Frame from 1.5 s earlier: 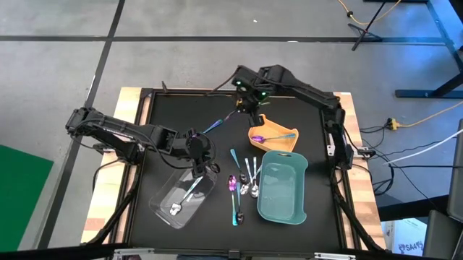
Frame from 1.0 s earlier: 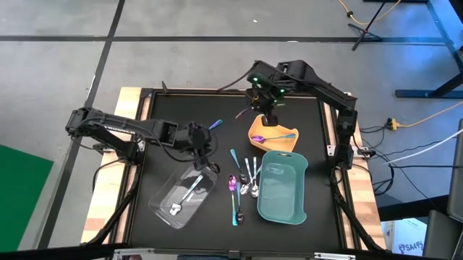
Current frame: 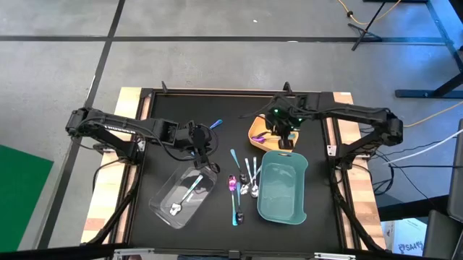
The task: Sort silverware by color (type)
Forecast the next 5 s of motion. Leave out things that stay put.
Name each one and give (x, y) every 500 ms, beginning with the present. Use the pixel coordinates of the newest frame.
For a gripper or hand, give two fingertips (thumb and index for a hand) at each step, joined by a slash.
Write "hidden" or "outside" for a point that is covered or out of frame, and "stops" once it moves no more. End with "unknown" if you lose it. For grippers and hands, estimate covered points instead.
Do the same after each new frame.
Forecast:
left gripper: (197, 169)/(208, 166) (197, 169)/(208, 166) (197, 169)/(208, 166) (197, 169)/(208, 166) (197, 169)/(208, 166) (197, 169)/(208, 166) (197, 169)/(208, 166) (197, 169)/(208, 166) (197, 168)/(208, 165) (197, 160)/(208, 157) (197, 153)/(208, 150)
right gripper: (284, 148)/(288, 147) (282, 147)/(286, 147) (280, 147)/(283, 146) (278, 145)/(282, 145) (278, 145)/(281, 144) (278, 145)/(282, 145) (278, 146)/(281, 145) (277, 146)/(281, 143) stops

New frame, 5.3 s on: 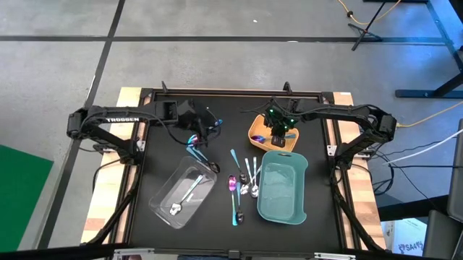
left gripper: (197, 148)/(208, 146) (198, 135)/(208, 133) (200, 138)/(211, 139) (200, 137)/(211, 143) (200, 136)/(210, 144) (201, 135)/(209, 143) (203, 137)/(208, 142) stops

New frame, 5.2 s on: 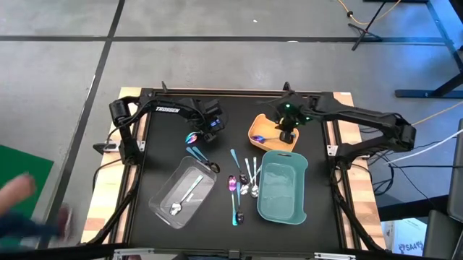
iridescent spoon with blue handle: (202, 131) (217, 126) (233, 122) (247, 117) (251, 115) (260, 122) (263, 128) (264, 131) (267, 131) stops
left gripper: (205, 136)/(208, 140) (214, 136)/(218, 139) (224, 135)/(227, 138) (233, 132)/(236, 134) (236, 131)/(239, 134) (243, 136)/(246, 138) (247, 141)/(251, 144) (248, 144)/(252, 147) (247, 143)/(252, 147) stops
right gripper: (284, 143)/(289, 137) (291, 142)/(295, 136) (297, 140)/(301, 135) (298, 140)/(302, 134) (299, 139)/(303, 133) (302, 135)/(305, 129) stops
passer-by's hand: (27, 174)/(34, 181) (34, 130)/(42, 136) (42, 86)/(50, 91) (43, 51)/(51, 54) (10, 45)/(15, 45) outside outside outside outside outside outside

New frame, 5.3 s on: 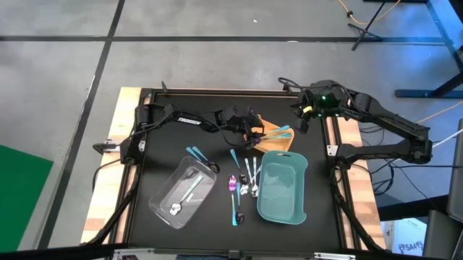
left gripper: (246, 141)/(254, 147) (246, 140)/(254, 147) (246, 141)/(254, 146) (237, 148)/(247, 151) (224, 162)/(235, 165) (223, 173)/(237, 175) (226, 176)/(240, 178) (229, 175)/(243, 175) (232, 174)/(244, 173) (235, 172)/(244, 170) (239, 169)/(244, 168)

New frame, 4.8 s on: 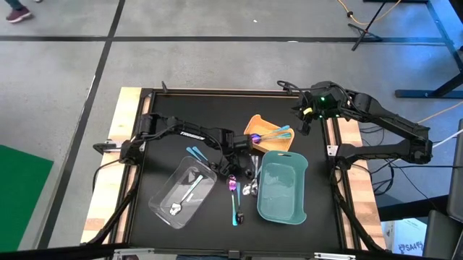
black spoon with blue handle: (242, 163) (242, 162) (239, 162) (239, 156) (244, 151) (252, 153) (256, 156) (256, 158) (256, 159) (256, 161) (255, 163)
left gripper: (238, 170)/(244, 168) (240, 168)/(244, 167) (237, 168)/(241, 166) (237, 162)/(241, 160) (243, 155)/(247, 153) (250, 156)/(254, 153) (253, 157)/(257, 154) (254, 158)/(258, 156) (254, 160)/(257, 157) stops
right gripper: (303, 135)/(306, 129) (303, 135)/(306, 129) (303, 135)/(306, 129) (303, 135)/(306, 130) (303, 136)/(306, 130) (303, 135)/(305, 130) (295, 132)/(294, 127) (278, 129)/(272, 124) (264, 135)/(256, 130) (257, 145)/(249, 139) (255, 150)/(247, 144)

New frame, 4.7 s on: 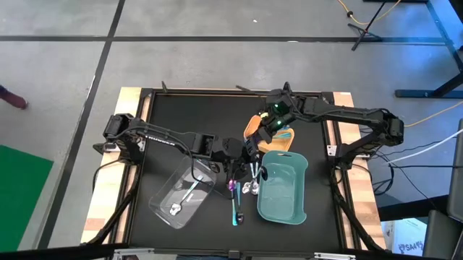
right gripper: (255, 149)/(247, 143) (255, 151)/(247, 144) (255, 151)/(247, 144) (255, 151)/(247, 145) (256, 152)/(247, 146) (256, 152)/(248, 147) (255, 153)/(249, 149) (254, 154)/(250, 152) stops
passer-by's hand: outside outside outside outside outside outside outside (9, 70)/(17, 73) (40, 98)/(50, 102) (32, 196)/(45, 201) outside

